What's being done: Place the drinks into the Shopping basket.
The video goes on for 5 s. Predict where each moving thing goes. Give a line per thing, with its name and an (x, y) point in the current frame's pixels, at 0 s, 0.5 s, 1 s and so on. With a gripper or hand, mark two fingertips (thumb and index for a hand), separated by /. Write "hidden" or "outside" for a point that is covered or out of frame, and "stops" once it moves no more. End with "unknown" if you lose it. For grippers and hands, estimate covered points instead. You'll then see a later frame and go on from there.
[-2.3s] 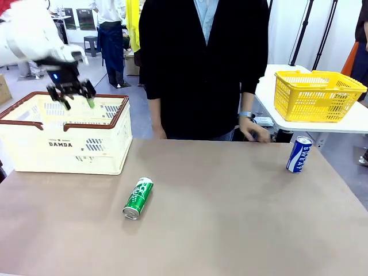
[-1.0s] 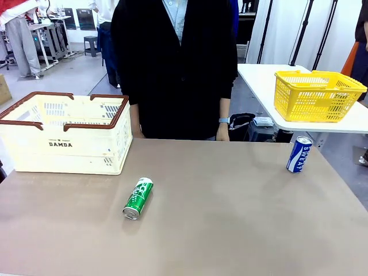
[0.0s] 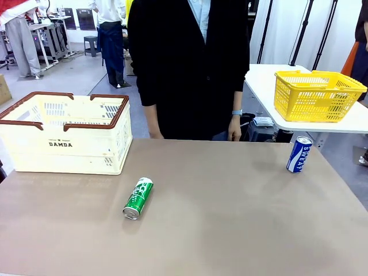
green soda can: (138, 198) (138, 198) (138, 198) (138, 198) (138, 198) (138, 198) (138, 198) (137, 199) (140, 190) (144, 178) (134, 151)
hand on the left: (163, 142)/(159, 149) (176, 142)/(172, 148) (172, 141)/(168, 148) stops
robot's left gripper: outside (66, 75)/(60, 106) (142, 147)/(118, 153) (138, 144)/(114, 151) (153, 160)/(127, 162) (157, 182)/(130, 176) (157, 201)/(133, 192) (155, 209)/(132, 200) (150, 208)/(136, 203) (151, 203)/(139, 199) (150, 156)/(132, 153)

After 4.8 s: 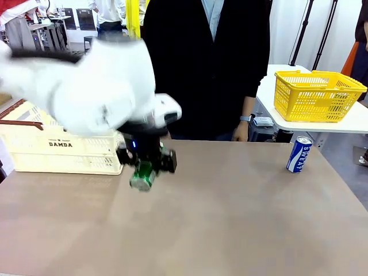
green soda can: (146, 171) (126, 139) (122, 135) (69, 93) (61, 99) (68, 106) (73, 110) (77, 115) (80, 132) (83, 148) (85, 155)
robot's left gripper: (159, 180)/(144, 176) (142, 148)/(125, 145) (137, 143)/(119, 140) (69, 84)/(53, 85) (80, 109)/(67, 109) (80, 110)/(67, 110) (85, 108)/(73, 109) (88, 120)/(77, 121) (91, 136)/(80, 136) (95, 135)/(80, 136) (98, 132)/(76, 133)

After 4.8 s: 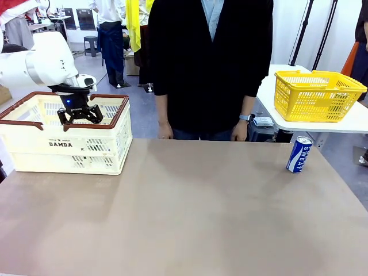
green soda can: (84, 155) (87, 155) (100, 154) stops
green soda can: hidden hidden hidden hidden hidden hidden (336, 97) (327, 67) (296, 85) (259, 116) (223, 147)
hand on the left: (173, 139)/(168, 145) (174, 140)/(169, 145) (174, 141)/(170, 148) (174, 142)/(170, 148) (174, 142)/(170, 149) (173, 143)/(170, 149) (173, 143)/(169, 149) (177, 142)/(173, 148) (189, 143)/(184, 152) (204, 145)/(197, 156) (219, 147)/(211, 161)
hand on the right: (232, 140)/(237, 144) (233, 140)/(238, 144) (235, 140)/(240, 142) (268, 123)/(276, 124) (302, 105)/(311, 105) (330, 91)/(340, 89) (336, 88)/(345, 85) (329, 58)/(339, 50) (303, 74)/(311, 68) (272, 104)/(279, 101) (242, 133)/(247, 134)
robot's left gripper: (98, 132)/(77, 133) (96, 128)/(74, 129) (78, 71)/(60, 88) outside/(9, 96) outside/(2, 106) outside/(2, 103) stops
robot's right gripper: outside outside outside outside outside outside outside/(359, 132) (346, 145)/(318, 139) (352, 141)/(323, 136) outside (357, 132)/(333, 124)

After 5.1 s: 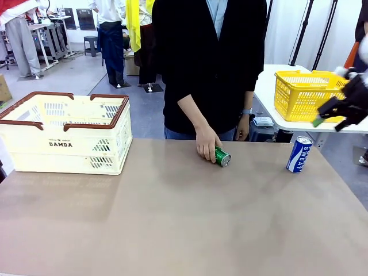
blue Pocari Sweat can: (299, 155) (299, 155) (299, 155) (299, 155) (299, 155) (299, 155) (299, 155) (300, 155) (295, 151) (258, 144) (212, 153)
hand on the left: (222, 147)/(213, 162) (223, 148)/(211, 162) (209, 137)/(199, 148) (171, 131)/(167, 137) (153, 139)/(149, 145) (148, 140)/(144, 146) (146, 140)/(142, 147) (153, 140)/(149, 147) (164, 140)/(160, 147) (167, 141)/(163, 148) (168, 141)/(164, 148)
hand on the right: (236, 139)/(240, 141) (234, 140)/(239, 142) (233, 140)/(238, 143) (225, 140)/(230, 144) (218, 140)/(223, 144) (216, 140)/(220, 144) (218, 140)/(223, 144) (221, 140)/(226, 144) (229, 140)/(233, 144) outside outside
robot's right gripper: (339, 131)/(317, 125) (339, 129)/(317, 126) (346, 131)/(323, 128) (316, 136)/(295, 134) (316, 142)/(294, 141) (313, 146)/(291, 145) (308, 151)/(292, 151) (307, 152)/(293, 152) (313, 145)/(298, 144) (281, 126)/(265, 126) (206, 144)/(194, 149)

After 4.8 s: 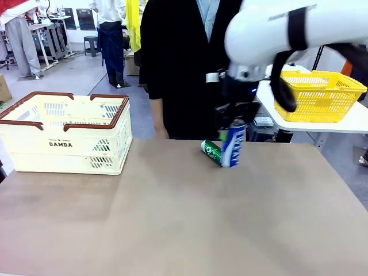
blue Pocari Sweat can: (233, 144) (180, 168) (168, 190) stops
robot's left gripper: outside/(3, 103) outside/(3, 103) outside/(3, 103) outside/(3, 103) outside/(2, 103) outside/(2, 103) outside/(2, 103) outside/(2, 103) outside outside outside
robot's right gripper: (233, 137)/(219, 140) (182, 159)/(172, 165) (169, 179)/(161, 188) (173, 171)/(159, 184) (223, 106)/(205, 107) (353, 89)/(340, 66) outside outside stops

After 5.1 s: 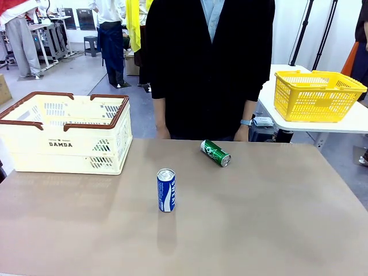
robot's left gripper: outside outside (36, 47)/(36, 82) (144, 86)/(122, 106) (169, 142)/(142, 148) (172, 134)/(144, 141) (189, 169)/(157, 170) (178, 173)/(149, 172) (180, 187)/(152, 185) (184, 189)/(156, 187) (177, 192)/(157, 191)

